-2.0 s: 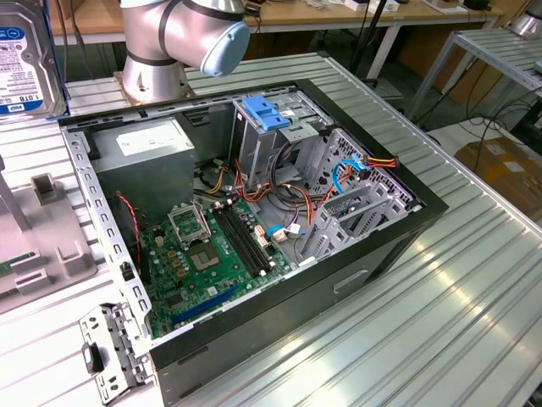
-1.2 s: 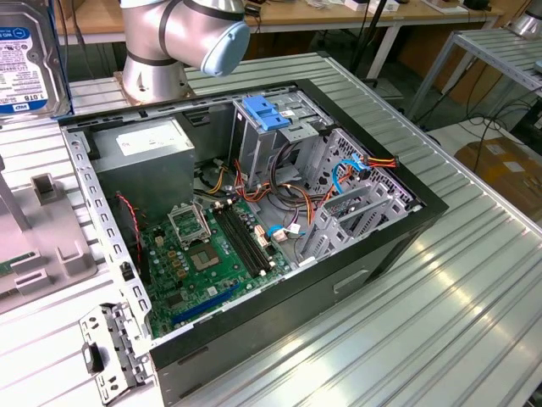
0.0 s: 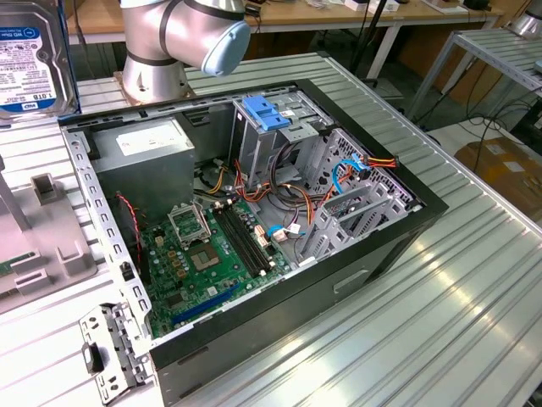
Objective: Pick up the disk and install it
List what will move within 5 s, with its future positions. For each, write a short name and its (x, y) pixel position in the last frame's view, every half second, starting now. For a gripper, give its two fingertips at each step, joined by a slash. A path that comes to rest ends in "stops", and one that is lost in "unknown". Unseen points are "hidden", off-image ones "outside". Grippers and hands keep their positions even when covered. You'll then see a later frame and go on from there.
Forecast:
hard disk in blue caddy: (13, 55) (18, 55) (21, 56) (24, 58) (27, 59) (29, 61) (31, 62) (33, 63) (36, 64) (38, 65) (40, 66)
gripper: outside outside outside outside outside outside outside outside/(2, 56) outside/(4, 57) outside/(6, 59) (2, 44)/(8, 59)

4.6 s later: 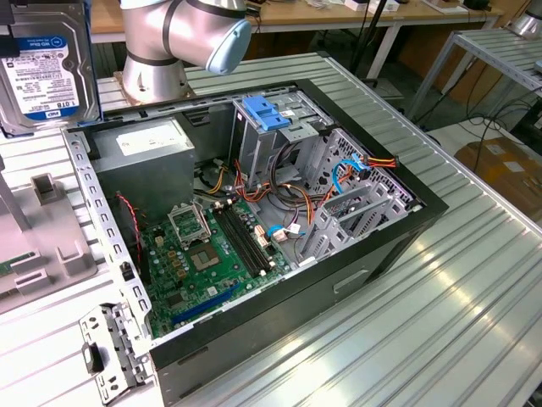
hard disk in blue caddy: (38, 65) (41, 66) (43, 68) (46, 69) (51, 71) (59, 73) (64, 74) (69, 75) (72, 75) (75, 75) (78, 75)
gripper: (0, 43)/(6, 59) (2, 44)/(8, 60) (4, 44)/(10, 60) (6, 45)/(13, 61) (18, 49)/(25, 65) (25, 51)/(33, 67) (29, 51)/(36, 67) (35, 52)/(43, 68) (39, 52)/(47, 68) (42, 52)/(49, 68) (44, 52)/(52, 68)

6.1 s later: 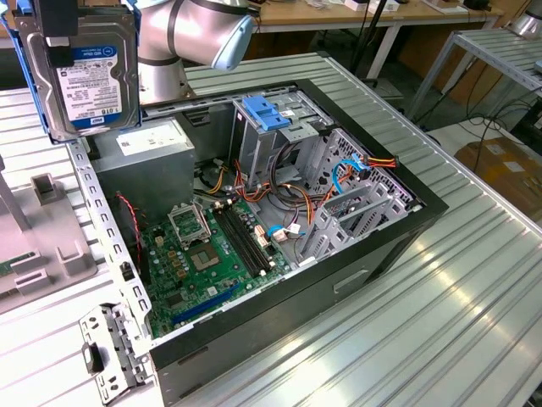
hard disk in blue caddy: (85, 75) (88, 74) (91, 74) (94, 74) (97, 74) (99, 74) (102, 74) (105, 74) (108, 74) (112, 74) (115, 74)
gripper: (54, 51)/(62, 67) (57, 51)/(66, 67) (61, 51)/(69, 67) (64, 51)/(73, 67) (68, 51)/(76, 67) (70, 51)/(79, 67) (73, 51)/(82, 67) (77, 51)/(86, 67) (81, 51)/(89, 67) (85, 51)/(93, 67) (87, 52)/(96, 67)

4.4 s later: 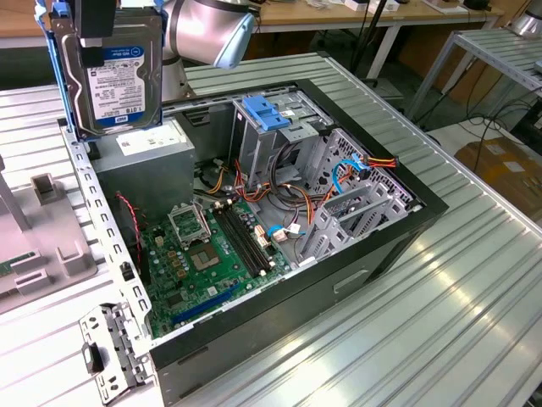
hard disk in blue caddy: (111, 74) (114, 74) (117, 74) (120, 75) (123, 75) (125, 75) (128, 75) (131, 76) (136, 76) (140, 77) (143, 78)
gripper: (84, 51)/(92, 67) (87, 52)/(95, 67) (90, 52)/(99, 67) (94, 52)/(103, 67) (97, 52)/(106, 67) (100, 53)/(109, 68) (103, 53)/(112, 68) (105, 53)/(115, 68) (110, 53)/(119, 68) (114, 54)/(124, 69) (118, 56)/(127, 71)

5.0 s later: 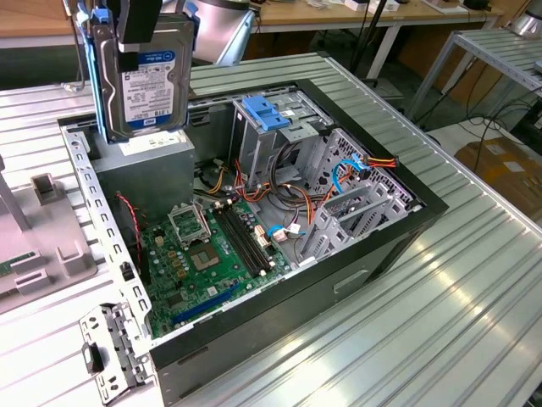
hard disk in blue caddy: (143, 78) (146, 80) (149, 82) (152, 84) (156, 86) (158, 87) (160, 89) (162, 91) (165, 93) (167, 94) (169, 96)
gripper: (118, 56)/(127, 71) (121, 58)/(130, 73) (124, 60)/(134, 75) (127, 62)/(137, 77) (129, 64)/(140, 79) (132, 65)/(142, 81) (134, 67)/(144, 82) (136, 68)/(147, 84) (139, 71)/(150, 87) (141, 72)/(152, 89) (143, 74)/(154, 90)

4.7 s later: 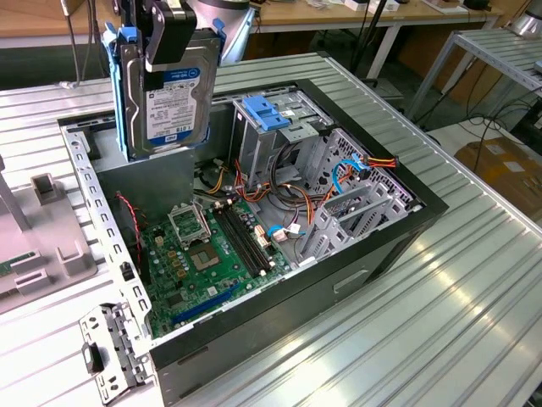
hard disk in blue caddy: (168, 95) (170, 97) (173, 99) (176, 101) (178, 103) (181, 105) (183, 106) (185, 108) (187, 109) (189, 111) (191, 112)
gripper: (142, 73)/(153, 89) (145, 75)/(155, 91) (147, 77)/(158, 93) (149, 79)/(161, 96) (152, 81)/(164, 98) (155, 82)/(166, 99) (157, 84)/(168, 101) (159, 86)/(171, 102) (161, 87)/(173, 104) (163, 88)/(175, 105) (165, 89)/(177, 107)

